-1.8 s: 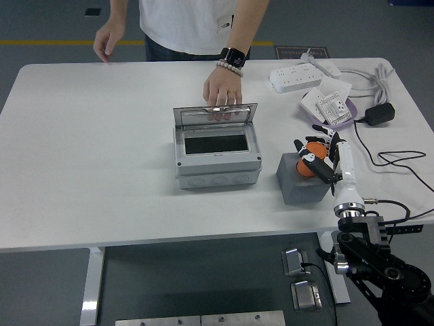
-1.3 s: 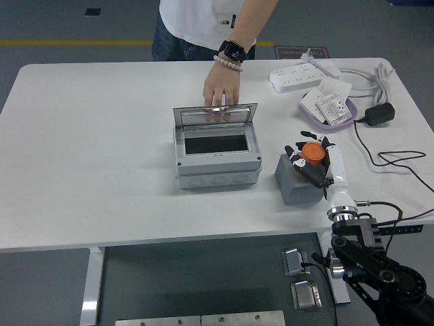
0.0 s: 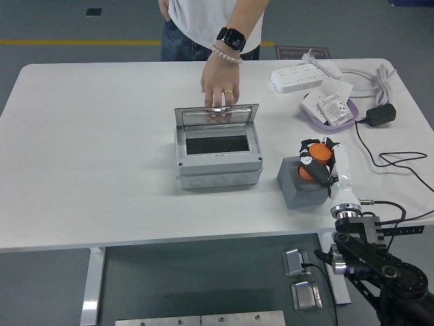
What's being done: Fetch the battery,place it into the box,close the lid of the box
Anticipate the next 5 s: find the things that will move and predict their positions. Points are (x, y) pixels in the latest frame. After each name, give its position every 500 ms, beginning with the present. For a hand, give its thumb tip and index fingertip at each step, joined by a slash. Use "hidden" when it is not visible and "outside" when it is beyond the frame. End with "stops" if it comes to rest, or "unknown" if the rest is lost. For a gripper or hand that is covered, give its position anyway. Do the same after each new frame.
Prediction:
orange cylindrical battery: (315, 162) (316, 159) (310, 140) (287, 130) (261, 124) (238, 135) (221, 137) (217, 133) (220, 129) (217, 132) (224, 136)
white and black robot hand: (303, 152)/(302, 143) (303, 143)/(302, 134) (291, 128)/(290, 119) (270, 128)/(267, 117) (246, 131)/(243, 120) (223, 142)/(219, 131) (206, 145)/(202, 133) (203, 141)/(198, 129) (205, 136)/(202, 125) (201, 137)/(197, 125) (193, 132)/(195, 117)

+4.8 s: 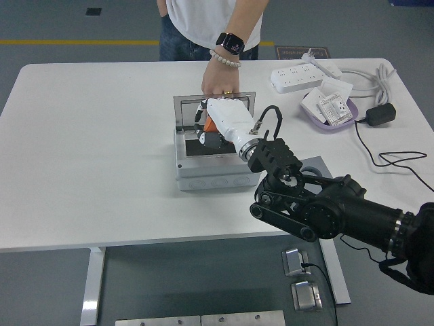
orange cylindrical battery: (218, 130) (235, 145) (237, 145) (224, 147) (204, 151) (203, 152) stops
transparent hinged lid: (214, 111) (214, 111) (214, 111) (214, 111) (214, 111) (214, 111) (214, 111) (215, 113) (216, 119) (216, 125) (217, 126)
white and black robot hand: (199, 135)/(196, 122) (184, 127)/(194, 110) (182, 103)/(195, 88) (190, 86)/(204, 73) (201, 75)/(217, 67) (198, 74)/(216, 72) (195, 83)/(213, 82) (193, 95)/(211, 93) (189, 110)/(208, 107) (185, 123)/(204, 117) (186, 123)/(206, 115)
human hand on the left: outside outside (137, 31)/(141, 41) (169, 131)/(173, 143) (151, 117)/(142, 126) (106, 65)/(96, 73) (104, 47)/(102, 52) (119, 50)/(120, 56) (126, 55)/(125, 60) (151, 67)/(153, 78) (210, 107)/(207, 118)
human hand on the right: (204, 93)/(208, 120) (204, 93)/(208, 121) (203, 93)/(208, 121) (201, 93)/(208, 122) (200, 93)/(208, 122) (201, 93)/(208, 122) (203, 94)/(208, 122) (203, 93)/(208, 122) (209, 79)/(215, 95) (235, 12)/(239, 12) (231, 20)/(236, 20)

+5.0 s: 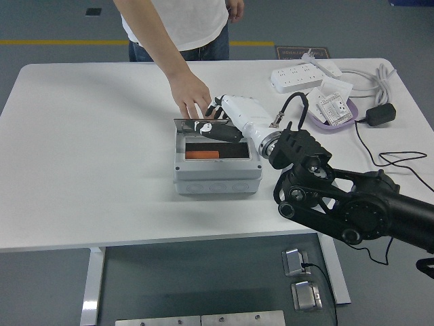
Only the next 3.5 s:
orange cylindrical battery: (202, 156) (202, 156) (202, 156) (203, 156) (203, 156) (203, 156) (202, 153) (200, 143)
grey plastic box: (218, 160) (218, 160) (218, 160) (218, 160) (218, 160) (218, 160) (217, 156) (216, 147)
transparent hinged lid: (217, 126) (217, 128) (218, 135) (221, 147) (221, 147) (221, 147) (218, 143) (215, 133)
white and black robot hand: (186, 123)/(206, 115) (193, 128)/(212, 120) (197, 133)/(215, 126) (203, 128)/(221, 123) (240, 84)/(255, 85) (310, 44)/(308, 55) (365, 62)/(343, 66) (390, 78)/(363, 81)
human hand on the left: (210, 107)/(207, 118) (213, 110)/(209, 122) (215, 118)/(210, 127) (215, 120)/(210, 127) (209, 113)/(200, 129) (197, 113)/(172, 145) (191, 119)/(179, 142) (187, 109)/(172, 141)
human hand on the right: (231, 20)/(236, 20) (245, 14)/(248, 16) (251, 12)/(253, 15) (247, 14)/(249, 18) (246, 24)/(250, 29) (254, 75)/(261, 90) (249, 125)/(260, 146) (242, 115)/(256, 134)

